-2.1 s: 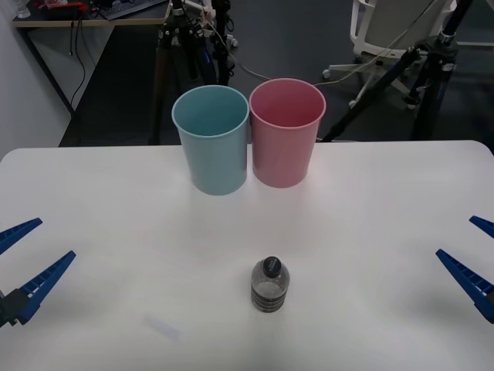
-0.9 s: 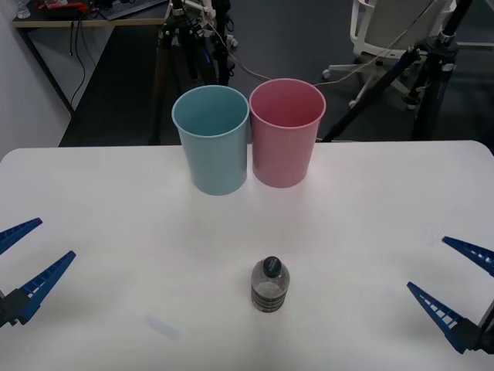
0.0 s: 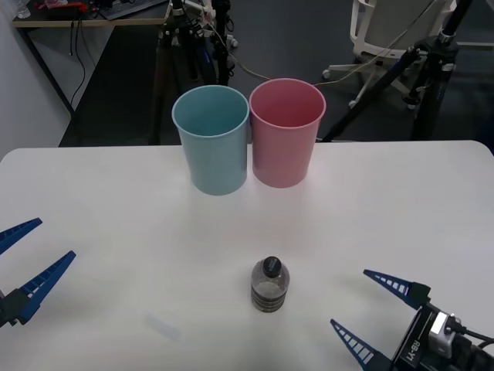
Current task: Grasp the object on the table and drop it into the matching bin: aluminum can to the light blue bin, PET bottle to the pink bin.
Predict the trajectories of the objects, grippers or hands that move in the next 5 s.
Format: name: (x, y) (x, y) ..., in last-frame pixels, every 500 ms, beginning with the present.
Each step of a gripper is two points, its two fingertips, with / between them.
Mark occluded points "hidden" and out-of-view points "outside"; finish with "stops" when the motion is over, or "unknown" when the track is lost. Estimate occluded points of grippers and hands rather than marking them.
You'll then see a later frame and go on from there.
clear PET bottle with black cap: (270, 285) (270, 285) (270, 285) (270, 285) (270, 285) (270, 285) (273, 283) (279, 278) (330, 265) (383, 251) (428, 229)
robot's right gripper: (337, 321)/(367, 275) (303, 328)/(335, 283) (279, 322)/(312, 279) (263, 307)/(297, 266) (249, 297)/(285, 258) (244, 288)/(280, 251) (251, 278)/(275, 253) (262, 270)/(272, 261) (305, 269)/(316, 260) (374, 248)/(387, 241) (414, 217)/(428, 210)

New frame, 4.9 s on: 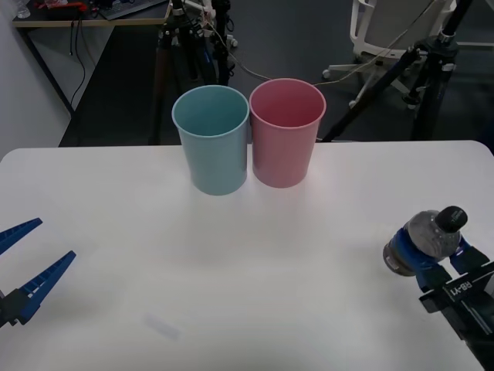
clear PET bottle with black cap: (423, 241) (434, 191) (418, 132) (381, 79) (344, 50) (321, 44) (305, 50) (290, 56) (286, 105) hidden hidden
robot's right gripper: (407, 227)/(421, 221) (419, 177)/(435, 171) (401, 120)/(416, 113) (361, 64)/(375, 59) (326, 39)/(339, 35) (303, 35)/(315, 32) (286, 43)/(298, 40) (275, 49)/(287, 46) (265, 46)/(302, 38) (263, 43)/(308, 34) (270, 38)/(316, 28)

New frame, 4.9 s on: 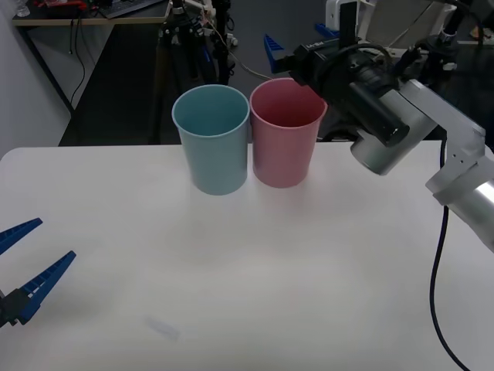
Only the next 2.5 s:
robot's right gripper: (268, 38)/(314, 28) (288, 47)/(333, 32) (317, 83)/(360, 60) (348, 139)/(388, 104) (379, 198)/(418, 161) (375, 253)/(408, 212)

